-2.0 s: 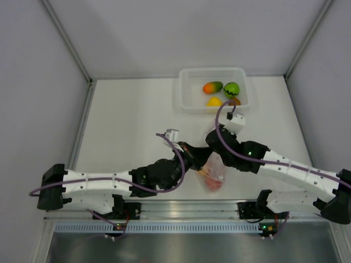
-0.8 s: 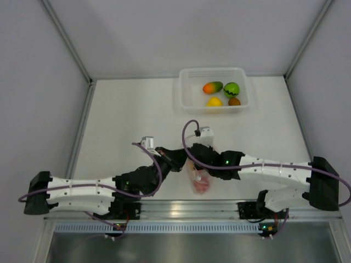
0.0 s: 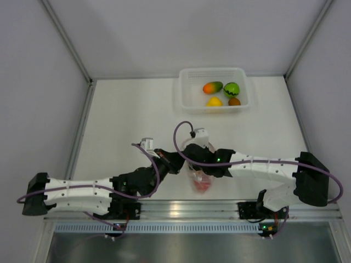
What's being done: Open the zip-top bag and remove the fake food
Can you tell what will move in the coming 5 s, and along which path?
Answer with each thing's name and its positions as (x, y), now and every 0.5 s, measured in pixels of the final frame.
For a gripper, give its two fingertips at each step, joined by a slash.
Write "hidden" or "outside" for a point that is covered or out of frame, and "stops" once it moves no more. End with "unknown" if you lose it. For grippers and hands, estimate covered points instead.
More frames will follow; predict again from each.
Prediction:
clear zip-top bag: (200, 165) (202, 165) (200, 165) (199, 165) (197, 164) (195, 164) (195, 164) (201, 163) (205, 163) (210, 163) (210, 162)
orange-pink fake peach: (197, 169) (200, 168) (199, 167) (197, 167) (196, 166) (195, 166) (195, 165) (201, 165) (206, 165) (209, 165) (211, 165)
red fake fruit: (202, 184) (204, 185) (203, 184) (202, 182) (201, 181) (200, 180) (200, 181) (205, 183) (209, 182) (211, 181) (212, 180)
robot's left gripper: (187, 151)/(187, 151) (189, 152)/(189, 152) (190, 153)/(190, 153) (185, 152)/(185, 152) (184, 152)/(184, 152) (182, 152)/(182, 152) (181, 153)/(181, 153) (187, 153)/(187, 153) (189, 152)/(189, 152) (187, 150)/(187, 150) (180, 153)/(180, 153)
robot's right gripper: (190, 161)/(197, 160) (198, 162)/(203, 161) (191, 163)/(200, 162) (185, 163)/(196, 161) (185, 162)/(198, 160) (184, 162)/(198, 160) (185, 162)/(197, 160) (192, 163)/(205, 160) (194, 163)/(207, 159) (202, 161)/(215, 157) (202, 158)/(215, 155)

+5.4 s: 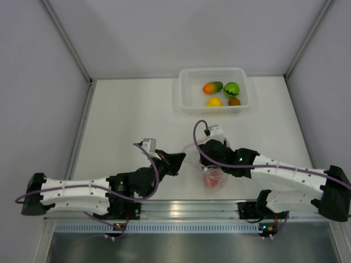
clear zip-top bag: (210, 162) (208, 156) (209, 155) (211, 161) (212, 164) (214, 164) (216, 163) (216, 164) (215, 164) (213, 165) (215, 163)
red fake fruit: (212, 180) (208, 174) (206, 173) (209, 180) (210, 182) (212, 182) (214, 181) (215, 181) (214, 182) (212, 183) (214, 182)
robot's left gripper: (184, 153)/(184, 153) (202, 154)/(202, 154) (201, 154)/(201, 154) (197, 154)/(197, 154) (197, 155)/(197, 155) (195, 154)/(195, 154) (195, 155)/(195, 155) (195, 156)/(195, 156) stops
robot's right gripper: (203, 159)/(215, 156) (196, 153)/(209, 151) (201, 152)/(215, 151) (201, 159)/(214, 157) (204, 161)/(217, 159) (204, 160)/(221, 158) (207, 159)/(223, 158) (212, 159)/(226, 158) (210, 160)/(224, 159) (206, 163)/(221, 161) (209, 161)/(222, 160)

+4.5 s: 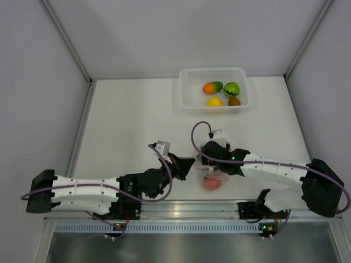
clear zip-top bag: (213, 165) (215, 163) (217, 161) (219, 160) (221, 160) (223, 162) (211, 153) (203, 148) (198, 148) (196, 148) (194, 148)
orange-pink fake peach: (214, 164) (215, 163) (216, 163) (217, 161) (219, 159) (221, 159) (210, 145) (207, 137) (212, 135) (228, 111) (221, 97)
red fake fruit: (212, 183) (214, 182) (217, 181) (220, 179) (224, 178) (226, 182) (212, 172) (200, 168) (192, 168) (186, 168) (185, 169)
robot's left gripper: (194, 158)/(194, 158) (193, 158)/(193, 158) (195, 154)/(195, 154) (204, 153)/(204, 153) (201, 151)/(201, 151) (203, 150)/(203, 150) (198, 145)/(198, 145) (190, 138)/(190, 138) (186, 138)/(186, 138) (184, 140)/(184, 140) (181, 140)/(181, 140)
robot's right gripper: (206, 163)/(221, 161) (209, 161)/(222, 160) (208, 158)/(222, 156) (204, 153)/(218, 151) (209, 153)/(224, 152) (210, 156)/(224, 153) (204, 139)/(218, 136) (194, 132)/(208, 129) (199, 130)/(214, 127) (220, 103)/(235, 103) (220, 85)/(234, 86)

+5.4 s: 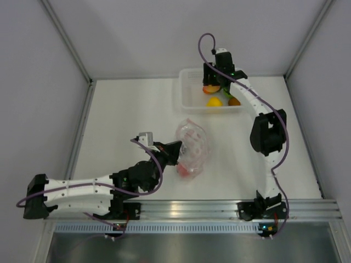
clear zip-top bag: (192, 148) (192, 149) (195, 149) (201, 148) (206, 152) (211, 156) (216, 154) (214, 155) (212, 156) stops
orange-pink fake peach: (212, 87) (196, 96) (197, 100) stops
red fake fruit: (184, 169) (184, 169) (184, 168) (187, 167) (192, 171) (196, 175) (208, 172) (207, 173) (206, 174) stops
dark purple fake plum: (180, 149) (182, 149) hidden hidden hidden (200, 157) (208, 155) (211, 155) (210, 156) (207, 157) (203, 160)
robot's left gripper: (180, 141)/(180, 141) (179, 142)/(179, 142) (182, 143)/(182, 143) (195, 137)/(195, 137) (205, 138)/(205, 138) (214, 140)/(214, 140) (205, 140)/(205, 140) (202, 142)/(202, 142) (202, 144)/(202, 144) (201, 146)/(201, 146) (200, 147)/(200, 147)
robot's right gripper: (204, 82)/(215, 81) (190, 86)/(206, 82) (206, 78)/(224, 76) (226, 102)/(234, 102) (206, 141)/(211, 140) (215, 138)/(220, 138) (220, 135)/(226, 135) (210, 148)/(215, 147) (207, 152)/(212, 151) (201, 155)/(208, 153) (197, 158)/(208, 155)

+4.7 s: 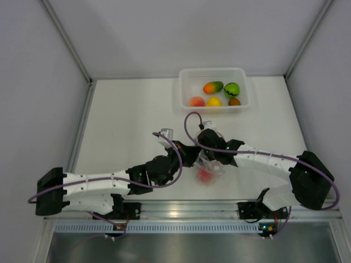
clear zip-top bag: (211, 157) (209, 158) (209, 158) (211, 157) (213, 156) (216, 155) (219, 153) stops
red fake fruit: (205, 175) (204, 176) (204, 175) (208, 175) (212, 176) (220, 173) (230, 169) (230, 165) (226, 168) stops
dark purple fake plum: (205, 158) (202, 161) (202, 160) (206, 159) (210, 157) (211, 154) (209, 149) (210, 143) (213, 142) (218, 144) (216, 139)
robot's left gripper: (200, 146)/(200, 146) (200, 147)/(200, 147) (199, 146)/(199, 146) (198, 146)/(198, 146) (197, 145)/(197, 145) (197, 146)/(197, 146) (201, 147)/(201, 147) (204, 146)/(204, 146) (207, 144)/(207, 144) (202, 144)/(202, 144) (202, 146)/(202, 146)
robot's right gripper: (198, 156)/(207, 154) (197, 159)/(208, 156) (196, 158)/(206, 155) (201, 159)/(211, 156) (202, 154)/(213, 151) (205, 151)/(216, 148) (204, 147)/(215, 144) (205, 140)/(217, 137) (209, 138)/(221, 135) (214, 139)/(226, 137) (211, 137)/(223, 135)

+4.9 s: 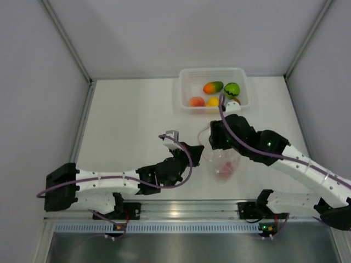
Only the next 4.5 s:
clear zip-top bag: (220, 152) (223, 153) (215, 148) (195, 141) (172, 139) (181, 142) (185, 144) (185, 144) (186, 146) (189, 149)
red fake fruit: (225, 170) (225, 170) (222, 167) (200, 162) (161, 162) (169, 161) (173, 161) (173, 161) (174, 163) (175, 165)
dark purple fake plum: (216, 141) (216, 124) (228, 97) (223, 92) (220, 94) stops
robot's left gripper: (202, 146)/(202, 146) (204, 143)/(204, 143) (199, 143)/(199, 143) (176, 129)/(176, 129) (170, 127)/(170, 127) (176, 132)/(176, 132) (176, 135)/(176, 135) (177, 135)/(177, 135) (185, 132)/(185, 132) (193, 132)/(193, 132)
robot's right gripper: (211, 138)/(224, 135) (212, 122)/(225, 119) (230, 90)/(242, 90) (216, 87)/(227, 87) (212, 91)/(229, 92) (213, 88)/(231, 89) (192, 124)/(201, 123) (181, 134)/(188, 133) (182, 140)/(188, 140) (190, 144)/(194, 145)

